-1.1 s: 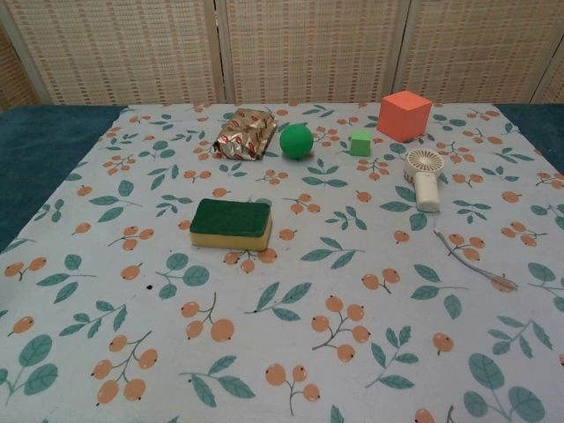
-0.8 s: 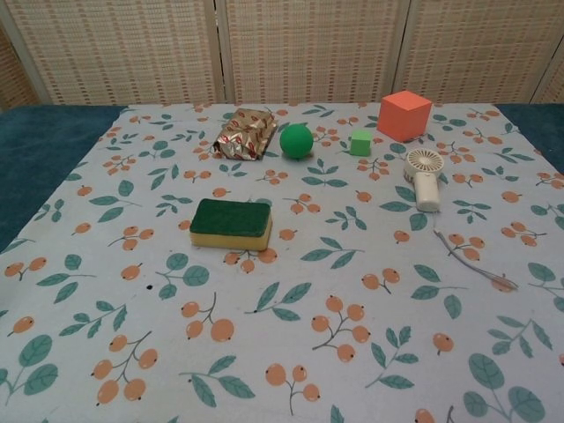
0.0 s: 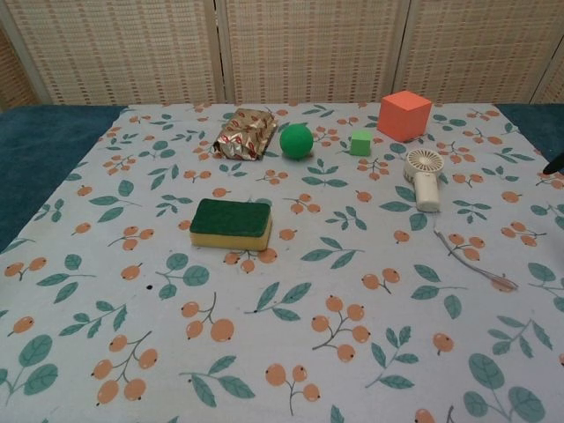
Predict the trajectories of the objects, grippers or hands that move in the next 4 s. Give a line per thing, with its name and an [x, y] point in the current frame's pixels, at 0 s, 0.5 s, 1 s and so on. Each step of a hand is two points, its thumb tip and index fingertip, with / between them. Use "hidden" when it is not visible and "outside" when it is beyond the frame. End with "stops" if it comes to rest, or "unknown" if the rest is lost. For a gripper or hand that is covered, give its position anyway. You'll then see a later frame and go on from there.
robot hand: [562, 187]/[544, 173] [522, 173]/[477, 167] [475, 180]/[438, 172] [460, 181]/[425, 173] [457, 177]/[426, 169] [456, 181]/[424, 172] [458, 185]/[426, 174] [464, 189]/[432, 174] [505, 170]/[456, 151]

